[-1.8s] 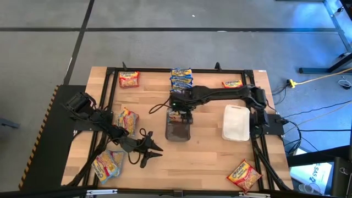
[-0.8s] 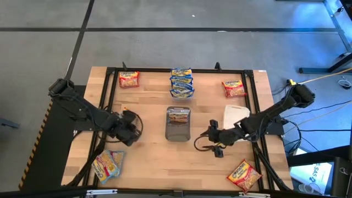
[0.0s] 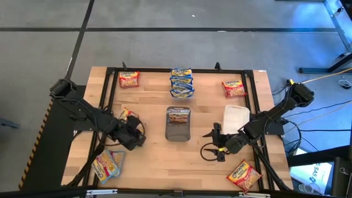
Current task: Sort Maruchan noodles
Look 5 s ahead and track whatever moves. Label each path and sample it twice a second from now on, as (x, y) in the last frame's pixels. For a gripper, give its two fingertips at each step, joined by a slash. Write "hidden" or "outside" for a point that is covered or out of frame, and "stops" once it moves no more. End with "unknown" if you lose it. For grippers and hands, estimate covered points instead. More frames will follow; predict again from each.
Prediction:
light blue and pink noodle packet: (131, 125) (149, 150) (163, 159) (168, 162) (168, 162) (168, 162) (169, 162) (170, 162) (170, 163) (171, 163) (177, 163)
robot's left gripper: (139, 131)/(142, 133) (151, 149)/(152, 152) (166, 163)/(166, 167) (159, 167)/(160, 171) (161, 164)/(162, 168) (170, 159)/(171, 163) (161, 166)/(162, 170) (165, 165)/(166, 169) (167, 166)/(168, 170) (167, 165)/(168, 169) (166, 169)/(167, 173)
robot's right gripper: (204, 149)/(203, 138) (203, 148)/(203, 137) (202, 156)/(201, 146) (190, 169)/(189, 159) (185, 165)/(186, 155) (194, 175)/(192, 164) (189, 160)/(191, 151) (181, 165)/(183, 158) (180, 162)/(183, 156) (176, 165)/(179, 159) (174, 167)/(175, 163)

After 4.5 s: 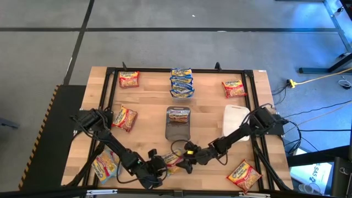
light blue and pink noodle packet: (171, 163) (177, 163) (182, 163) (188, 162) (194, 156) (200, 150) (194, 150) (191, 150) (188, 153) (186, 156) (185, 156)
robot's left gripper: (167, 165)/(168, 169) (166, 169)/(167, 173) (165, 174)/(165, 179) (177, 167)/(178, 172) (188, 149)/(190, 158) (188, 152)/(189, 162) (191, 150)/(192, 161) (193, 149)/(193, 156) (190, 154)/(190, 159) (183, 156)/(184, 162) (184, 156)/(184, 162)
robot's right gripper: (176, 165)/(179, 159) (174, 167)/(175, 163) (180, 168)/(180, 164) (196, 165)/(196, 160) (209, 156)/(210, 152) (203, 153)/(203, 148) (194, 155)/(193, 150) (191, 153)/(190, 148) (198, 157)/(196, 144) (206, 155)/(203, 141) (196, 160)/(193, 146)

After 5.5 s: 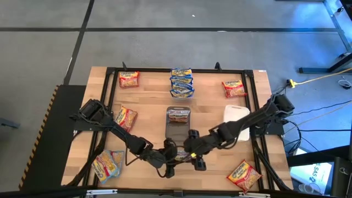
light blue and pink noodle packet: (185, 156) (185, 156) (186, 156) (186, 155) (184, 148) (181, 138) (178, 127) (177, 122) stops
robot's left gripper: (184, 156)/(184, 162) (184, 156)/(185, 162) (185, 156)/(186, 162) (186, 152)/(187, 159) (177, 152)/(177, 160) (163, 155)/(165, 164) (163, 156)/(165, 164) (164, 155)/(166, 164) (164, 156)/(166, 164) (164, 155)/(166, 163) (166, 153)/(168, 161)
robot's right gripper: (186, 162)/(184, 149) (185, 161)/(184, 155) (185, 159)/(184, 155) (185, 159)/(185, 155) (188, 153)/(187, 149) (180, 127)/(180, 123) (178, 124)/(178, 120) (178, 124)/(178, 121) (177, 124)/(177, 119) (178, 122)/(179, 114) (185, 132)/(185, 122)

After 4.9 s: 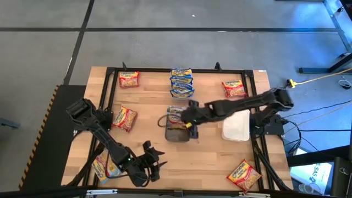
light blue and pink noodle packet: (113, 163) (113, 163) (113, 163) (113, 163) (113, 163) (113, 163) (115, 164) (136, 164) (148, 161) (144, 160) (157, 161)
light blue and pink noodle packet: (105, 167) (105, 167) (105, 167) (105, 167) (105, 167) (105, 167) (105, 168) (128, 170) (134, 168) (126, 169) (124, 170)
robot's left gripper: (165, 154)/(168, 162) (167, 155)/(169, 163) (148, 160)/(151, 167) (133, 153)/(137, 159) (123, 150)/(128, 156) (116, 156)/(121, 162) (116, 161)/(121, 167) (141, 162)/(144, 168) (153, 157)/(155, 164) (130, 160)/(135, 165) (153, 160)/(156, 165)
robot's right gripper: (183, 127)/(183, 117) (191, 153)/(190, 143) (194, 159)/(193, 149) stops

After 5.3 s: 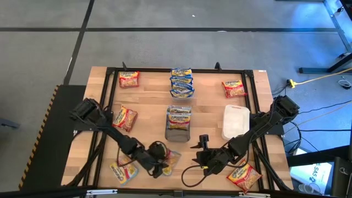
robot's left gripper: (166, 159)/(168, 166) (161, 163)/(163, 170) (159, 164)/(162, 170) (159, 162)/(161, 169) (163, 157)/(165, 163) (166, 161)/(168, 167) (167, 161)/(168, 168) (154, 170)/(156, 177) (156, 165)/(158, 172) (158, 164)/(160, 171) (161, 166)/(162, 174)
robot's right gripper: (192, 159)/(191, 149) (191, 160)/(191, 150) (180, 163)/(181, 154) (182, 178)/(181, 168) (183, 163)/(185, 155) (178, 165)/(181, 157) (177, 168)/(181, 159) (177, 167)/(181, 158) (174, 166)/(179, 158) (173, 168)/(177, 160) (169, 171)/(171, 162)

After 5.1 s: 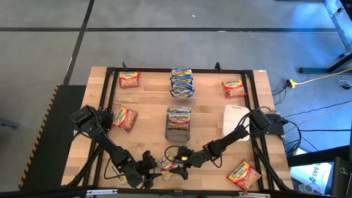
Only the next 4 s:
light blue and pink noodle packet: (169, 166) (167, 168) (166, 170) (166, 169) (166, 170) (166, 170) (166, 170) (165, 170) (168, 156)
robot's left gripper: (162, 166)/(163, 174) (159, 170)/(160, 178) (155, 174)/(156, 181) (155, 168)/(157, 175) (156, 169)/(157, 176) (157, 157)/(159, 166) (163, 164)/(164, 171) (164, 166)/(164, 171) (165, 157)/(165, 161)
robot's right gripper: (169, 172)/(171, 162) (170, 169)/(170, 164) (170, 169)/(170, 165) (170, 168)/(170, 164) (170, 169)/(170, 165) (170, 169)/(170, 165) (170, 168)/(170, 164) (167, 168)/(167, 164) (187, 172)/(184, 161)

